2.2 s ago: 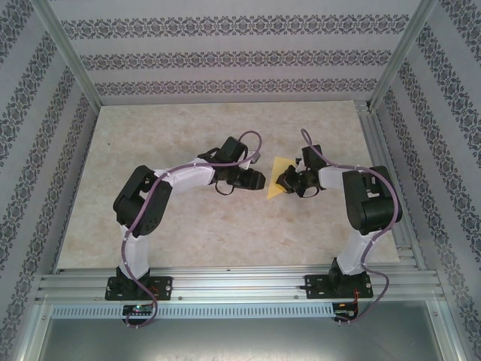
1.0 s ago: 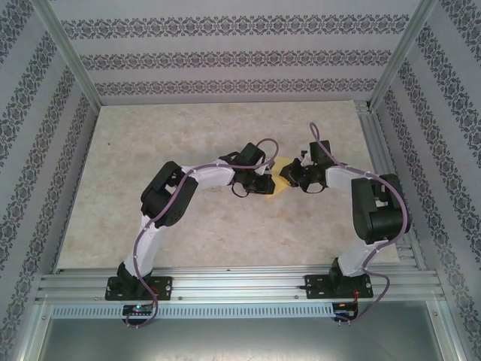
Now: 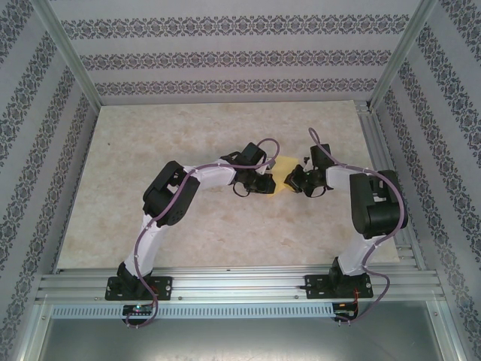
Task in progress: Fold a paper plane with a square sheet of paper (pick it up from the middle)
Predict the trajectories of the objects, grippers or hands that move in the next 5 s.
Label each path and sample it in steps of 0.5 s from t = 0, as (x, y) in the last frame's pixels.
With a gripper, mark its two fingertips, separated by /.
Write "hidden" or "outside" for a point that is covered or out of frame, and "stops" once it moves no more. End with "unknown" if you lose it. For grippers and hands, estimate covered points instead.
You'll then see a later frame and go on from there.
yellow folded paper: (284, 174) (284, 174) (284, 174) (284, 174) (284, 174) (284, 174) (283, 174) (283, 174) (279, 177) (275, 180) (272, 183)
robot's left gripper: (271, 192)/(273, 192) (271, 192)/(273, 192) (271, 192)/(273, 192) (271, 192)/(273, 192) (272, 192)/(273, 192) (272, 192)/(274, 192) (262, 174)/(265, 174) (256, 177)/(259, 177) (256, 176)/(259, 176) (255, 176)/(257, 175) (239, 168)/(243, 167)
robot's right gripper: (285, 184)/(285, 185) (289, 182)/(289, 183) (293, 178)/(293, 178) (294, 180)/(294, 181) (283, 181)/(283, 181) (279, 186)/(279, 186) (275, 182)/(275, 182) (270, 188)/(270, 188) (267, 192)/(267, 192) (264, 191)/(264, 191) (260, 208)/(260, 209)

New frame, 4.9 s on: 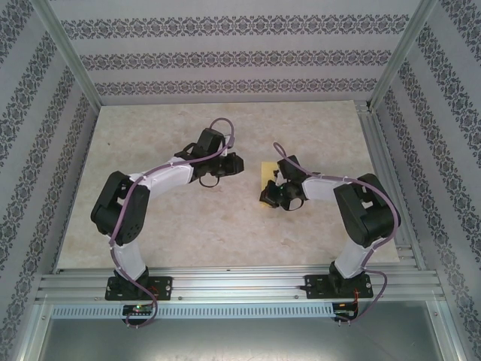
robot's left gripper: (241, 169)/(244, 168) (244, 174)/(253, 171) (255, 196)/(267, 195) (258, 199)/(270, 197) (259, 200)/(267, 199) (261, 201)/(266, 200) (259, 200)/(268, 198) (258, 199)/(267, 197) (260, 197)/(267, 195) (258, 195)/(267, 192) (257, 192)/(266, 188)
robot's right gripper: (260, 202)/(260, 202) (281, 182)/(288, 187) (283, 194)/(285, 196) (279, 191)/(280, 192) stops

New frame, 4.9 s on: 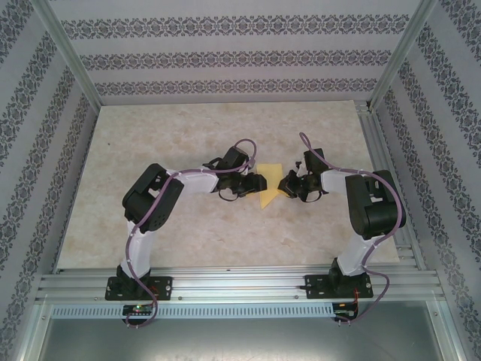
robot's left gripper: (255, 192)/(265, 189) (259, 192)/(267, 189) (261, 192)/(266, 189) (254, 194)/(262, 191) (256, 206)/(264, 204) (258, 210)/(265, 207) (259, 210)/(265, 208) (261, 209)/(265, 207) (262, 208)/(264, 208) (262, 208)/(263, 208) (250, 201)/(251, 200)
robot's right gripper: (278, 190)/(278, 191) (278, 190)/(278, 191) (278, 190)/(278, 190) (278, 190)/(278, 190) (278, 190)/(278, 190) (278, 190)/(278, 190) (278, 190)/(278, 190) (278, 190)/(278, 190) (278, 190)/(278, 190) (277, 188)/(278, 190) (286, 175)/(289, 178)

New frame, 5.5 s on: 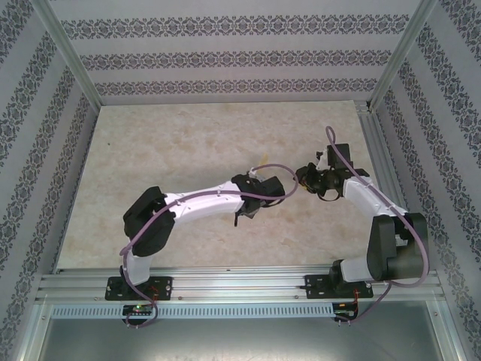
yellow folded paper: (261, 180) (262, 197) (260, 198) (259, 199) (259, 199) (259, 198) (260, 198) (260, 198) (261, 197) (261, 197) (256, 194)
robot's left gripper: (236, 200)/(237, 200) (242, 221)/(247, 228) (232, 205)/(248, 212) (232, 208)/(243, 206) (241, 203)/(251, 200) (245, 199)/(254, 197) (244, 199)/(253, 197) (247, 199)/(252, 198) (250, 197)/(254, 196) (253, 199)/(255, 198) (244, 199)/(244, 199)
robot's right gripper: (293, 179)/(297, 182) (303, 182)/(307, 185) (279, 189)/(281, 191) (256, 205)/(257, 205) (257, 206)/(258, 206) (258, 206)/(259, 207) (260, 209)/(261, 210) (261, 210)/(261, 210) (262, 206)/(262, 207) stops

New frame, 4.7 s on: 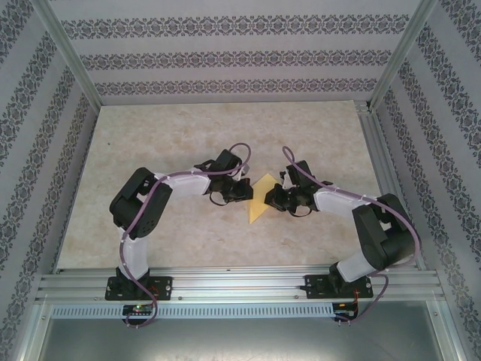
yellow folded paper: (262, 196) (253, 193) (250, 195) (248, 194) (242, 194) (241, 195) (239, 195) stops
robot's left gripper: (252, 198)/(252, 198) (243, 197)/(243, 197) (240, 200)/(242, 199) (238, 201)/(240, 200) (234, 201)/(236, 200) (232, 202)/(234, 201) (231, 204)/(234, 202) (230, 204)/(236, 201) (234, 200)/(238, 198) stops
robot's right gripper: (264, 203)/(266, 204) (254, 208)/(254, 209) (244, 220)/(244, 220) (244, 218)/(246, 219) (240, 216)/(248, 216) (243, 210)/(246, 211) (240, 211)/(242, 211) (237, 211)/(244, 212) (235, 209)/(242, 209) (237, 213)/(245, 211) (242, 211)/(243, 211)

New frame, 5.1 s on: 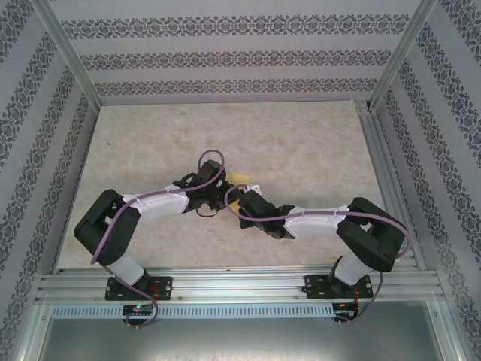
yellow folded paper: (238, 193) (232, 197) (229, 199) (231, 197) (233, 196) (234, 196) (234, 196) (234, 196) (236, 193) stops
robot's left gripper: (235, 200)/(239, 197) (220, 200)/(235, 190) (218, 198)/(225, 193) (224, 202)/(228, 200) (232, 202)/(234, 200) (234, 201)/(236, 199) (235, 200)/(237, 199) (235, 200)/(237, 199) (235, 200)/(239, 197) (237, 198)/(241, 195) (240, 199)/(244, 196)
robot's right gripper: (243, 211)/(244, 211) (237, 213)/(237, 213) (233, 215)/(233, 215) (235, 213)/(235, 213) stops

